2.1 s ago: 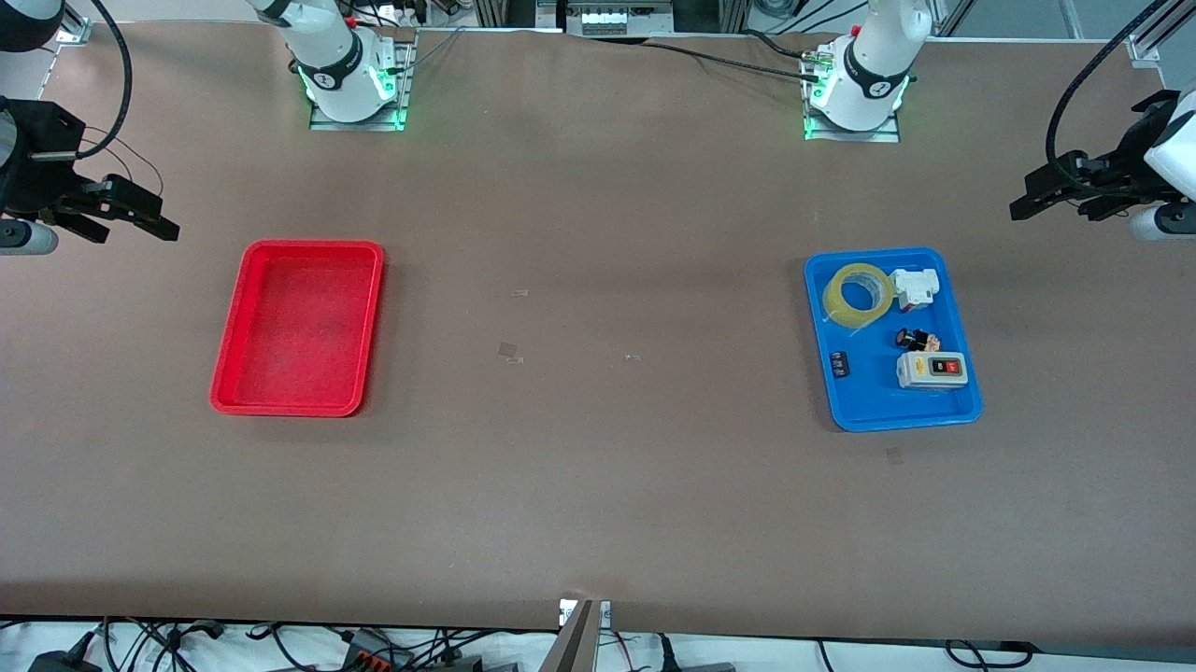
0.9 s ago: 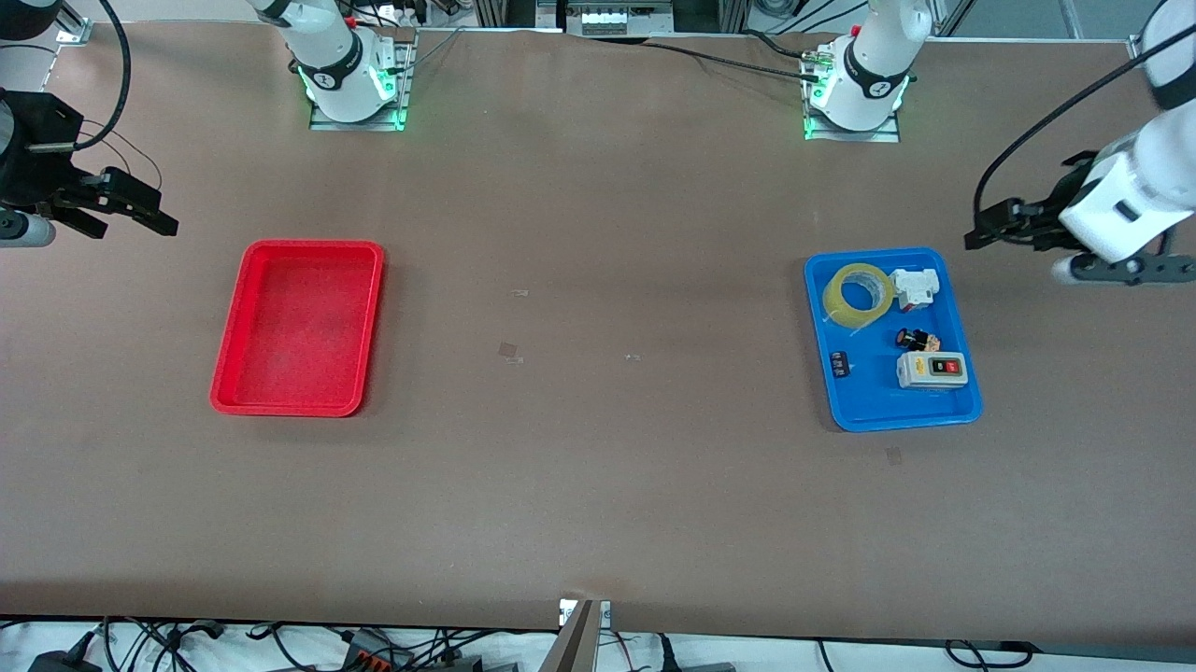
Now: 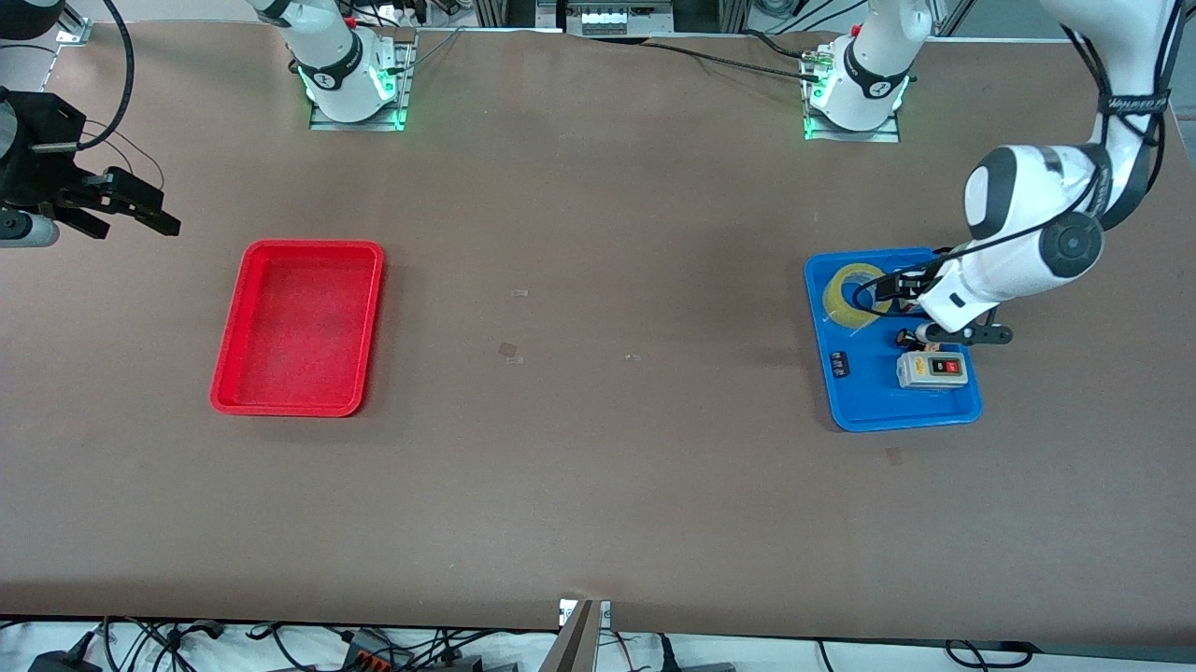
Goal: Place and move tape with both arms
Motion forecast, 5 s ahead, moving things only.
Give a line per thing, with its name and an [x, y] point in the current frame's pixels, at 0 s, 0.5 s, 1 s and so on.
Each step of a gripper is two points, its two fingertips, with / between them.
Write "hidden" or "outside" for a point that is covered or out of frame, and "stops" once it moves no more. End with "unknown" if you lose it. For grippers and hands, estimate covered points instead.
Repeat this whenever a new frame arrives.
yellow tape roll: [858, 295] [858, 295] [860, 296] [846, 305] [753, 319] [650, 311] [573, 302] stops
robot's left gripper: [882, 295]/[932, 297] [858, 296]/[905, 303] [872, 296]/[884, 298] [891, 302]/[903, 303] [769, 313]/[781, 311] [646, 301]/[656, 297] [585, 288]/[598, 282] [580, 304]/[624, 281] [726, 311]/[777, 282] [830, 285]/[889, 266] [926, 235]/[993, 235]
robot's right gripper: [97, 227]/[166, 226] [97, 227]/[166, 226] [97, 227]/[166, 226] [97, 227]/[166, 226] [96, 227]/[165, 226] [96, 231]/[165, 231] [97, 237]/[166, 237] [116, 246]/[183, 245] [256, 288]/[314, 276] [407, 317]/[460, 303] [496, 318]/[546, 312]

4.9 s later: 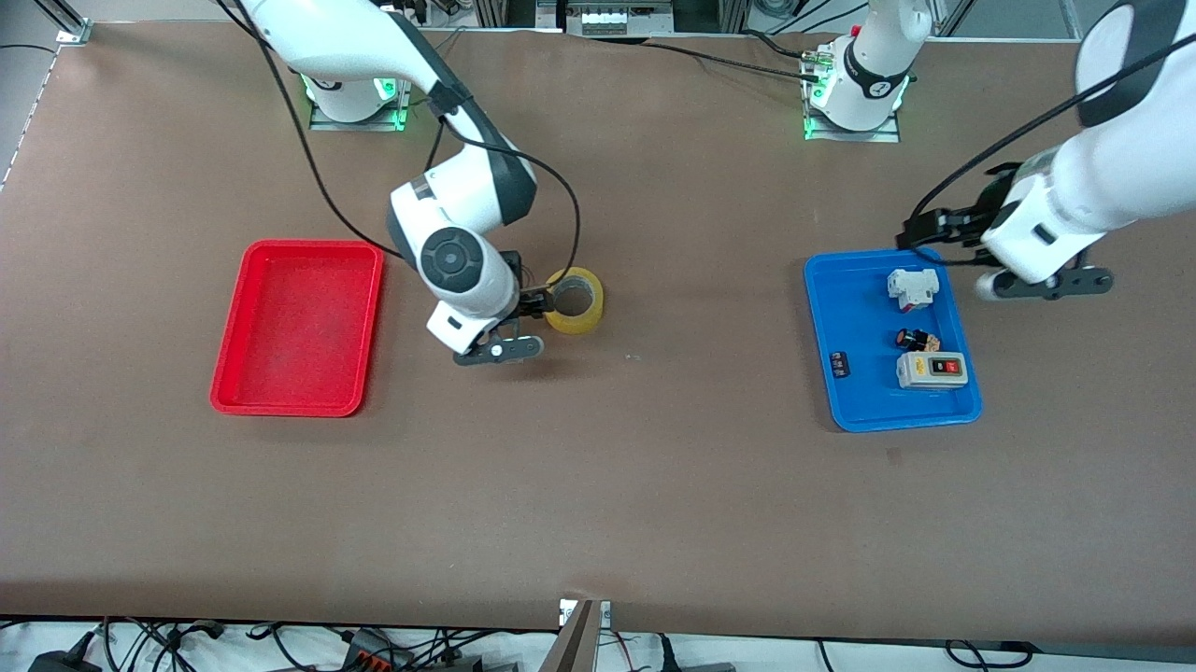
yellow tape roll: [572, 301] [572, 301] [572, 301] [572, 301] [566, 313] [409, 346] [328, 317] [308, 310] stops
robot's left gripper: [906, 242]/[971, 239] [963, 231]/[1035, 239] [1003, 206]/[1079, 211] stops
robot's right gripper: [484, 319]/[535, 312] [516, 312]/[565, 306] [520, 307]/[568, 301] [528, 307]/[560, 303] [537, 314]/[548, 314] [364, 344]/[377, 345] [275, 310]/[287, 311] [275, 308]/[286, 308] [264, 313]/[291, 314] [160, 294]/[221, 297] [94, 287]/[165, 289]

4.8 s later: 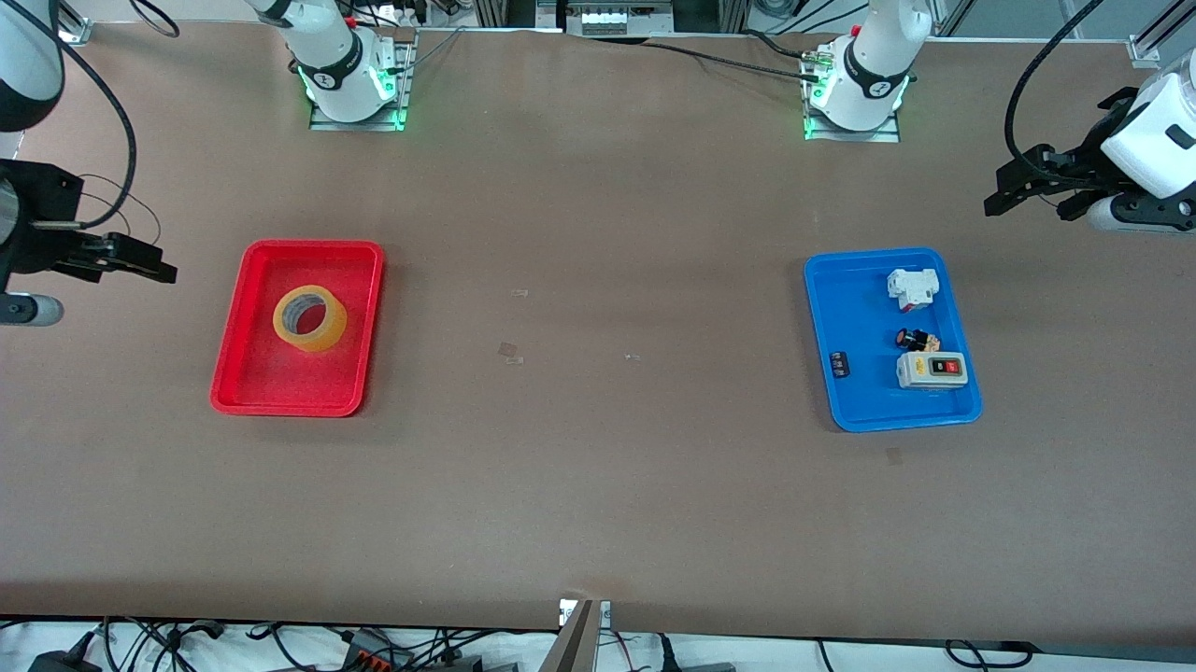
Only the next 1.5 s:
robot's right gripper: [92, 271]/[164, 274] [87, 316]/[159, 319] [99, 296]/[169, 299] [104, 254]/[173, 254]

